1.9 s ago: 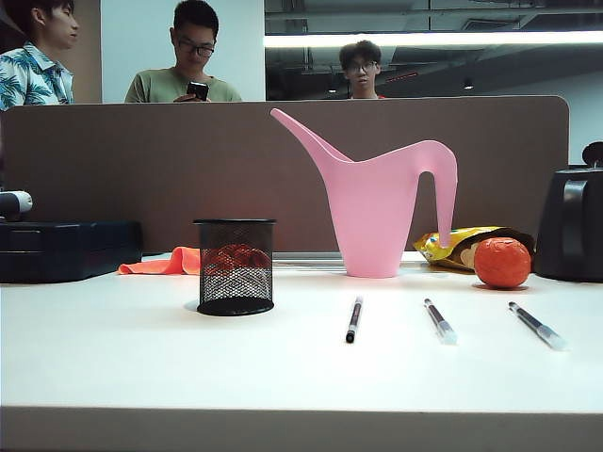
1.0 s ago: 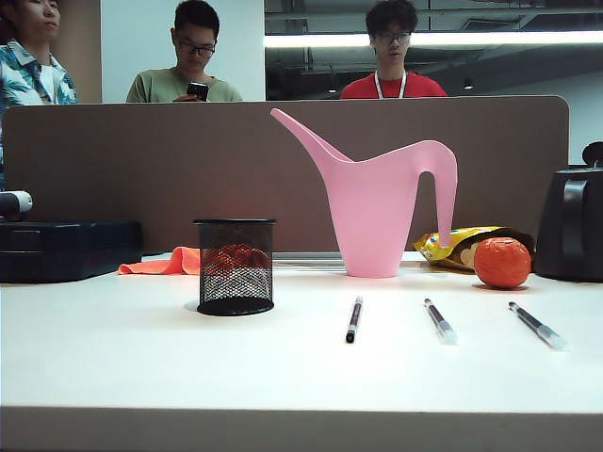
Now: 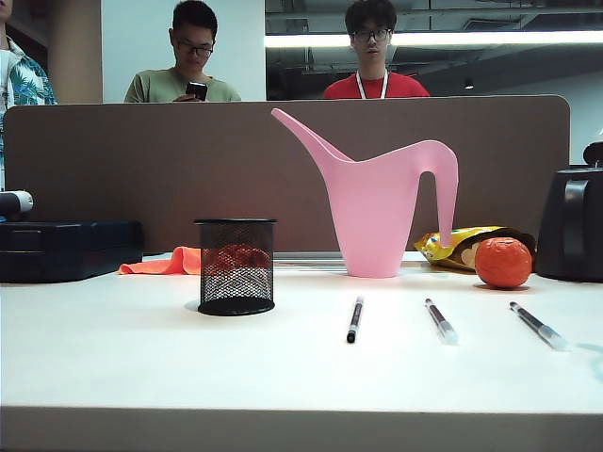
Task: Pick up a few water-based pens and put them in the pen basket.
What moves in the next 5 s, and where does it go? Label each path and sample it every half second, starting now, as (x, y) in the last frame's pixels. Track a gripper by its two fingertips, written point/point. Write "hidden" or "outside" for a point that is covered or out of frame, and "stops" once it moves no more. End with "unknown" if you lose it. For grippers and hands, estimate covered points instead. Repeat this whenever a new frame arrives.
black pen with clear cap: (538, 326) (538, 326) (538, 326) (538, 326) (539, 328) (504, 291) (424, 206) (307, 115) (258, 158) (232, 227) (230, 251)
robot's right gripper: outside (510, 238)/(564, 260) (509, 285)/(563, 296) (513, 309)/(568, 318) (504, 319)/(537, 323) (511, 318)/(518, 319) (400, 186)/(404, 189) (292, 83)/(295, 86) (238, 114)/(242, 117) (226, 166)/(241, 175) (291, 112)/(294, 113)

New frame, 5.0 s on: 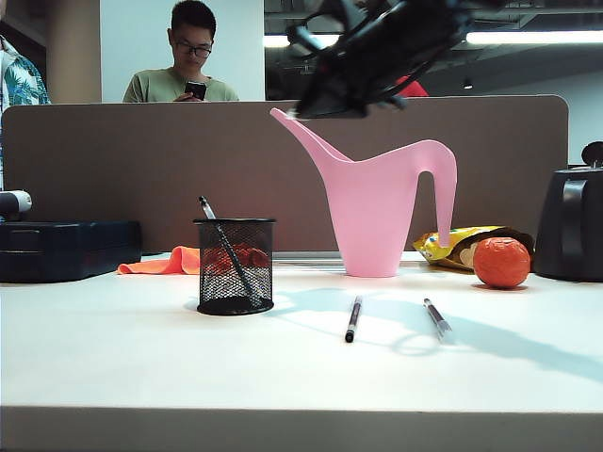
black pen with clear cap: (441, 321) (441, 321) (441, 321) (441, 321) (431, 320) (394, 251) (337, 147) (286, 108) (255, 142) (247, 179) (225, 248)
robot's right gripper: (298, 112)/(300, 113) (414, 195)/(418, 196) (426, 265)/(452, 270) (419, 314)/(450, 319) (423, 318)/(429, 319) (383, 242)/(388, 244) (320, 121)/(323, 124) (284, 95)/(287, 98) (247, 117)/(250, 119) (243, 170)/(246, 172) (235, 176)/(253, 187)

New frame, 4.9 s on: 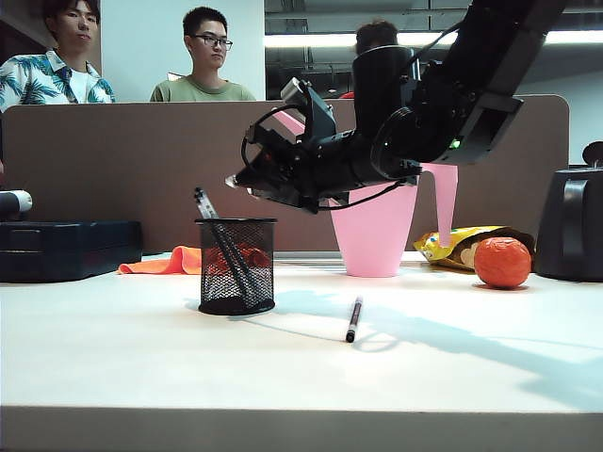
black pen with clear cap: (354, 320) (354, 320) (354, 320) (354, 320) (356, 320) (363, 320) (365, 296) (327, 209) (269, 138) (248, 163) (243, 205)
robot's right gripper: (235, 179)/(253, 190) (276, 125)/(279, 126) (347, 180)/(350, 182) (367, 218)/(383, 220) (343, 288)/(375, 294) (351, 311)/(377, 314) (360, 313)/(366, 314) (303, 183)/(308, 185) (264, 107)/(268, 110) (245, 148)/(249, 151) (245, 166)/(249, 168)

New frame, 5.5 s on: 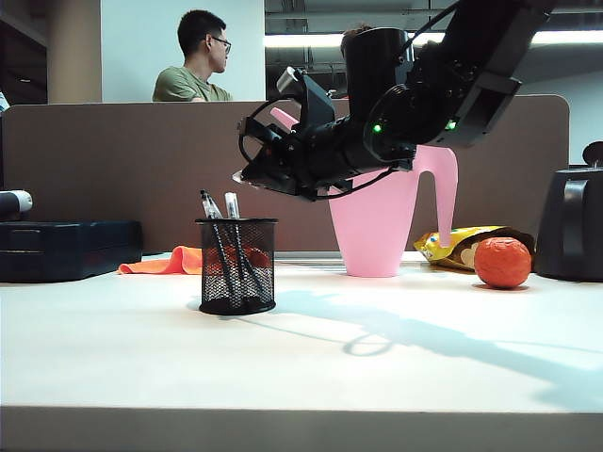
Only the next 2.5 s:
robot's right gripper: (242, 174)/(252, 179) (298, 128)/(301, 129) (442, 116)/(445, 117) outside outside outside

